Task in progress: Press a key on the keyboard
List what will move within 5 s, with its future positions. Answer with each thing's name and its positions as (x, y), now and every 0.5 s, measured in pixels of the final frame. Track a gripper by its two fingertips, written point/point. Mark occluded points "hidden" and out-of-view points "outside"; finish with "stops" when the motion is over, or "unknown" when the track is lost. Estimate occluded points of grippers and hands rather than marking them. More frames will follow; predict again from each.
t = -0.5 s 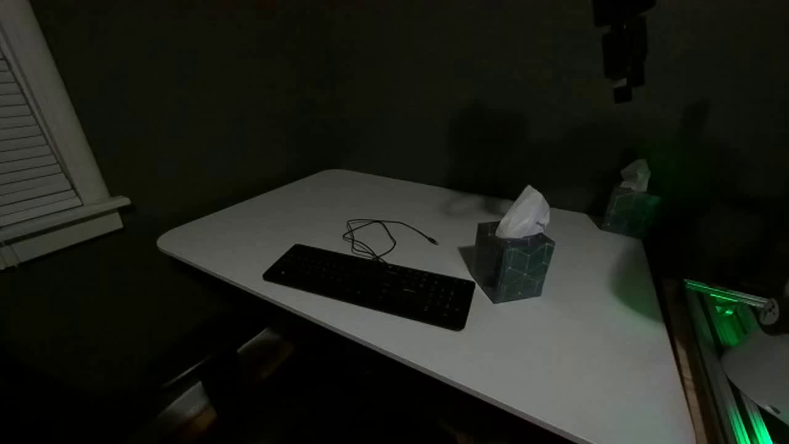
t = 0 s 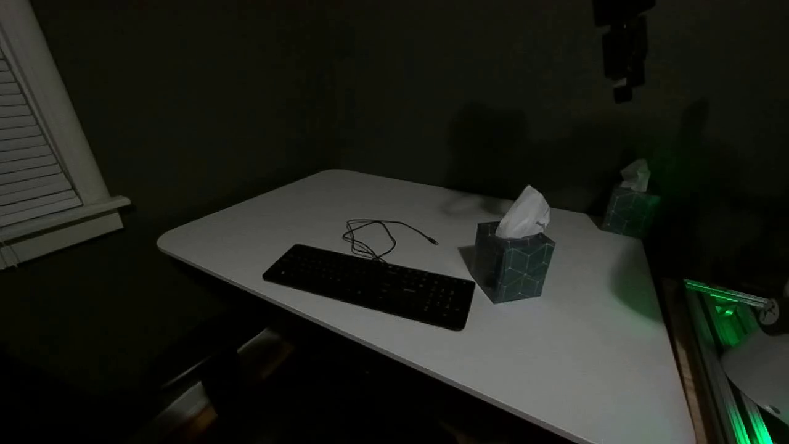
gripper: (637, 86)/(625, 101) (636, 86)/(624, 101) (601, 90)/(596, 104) (540, 105)/(539, 119) (466, 146)/(461, 155) (421, 203)/(420, 204) (400, 239)/(400, 239) (396, 242)/(396, 242) (397, 269)/(397, 269) (393, 278)/(393, 279) (388, 282)/(388, 282)

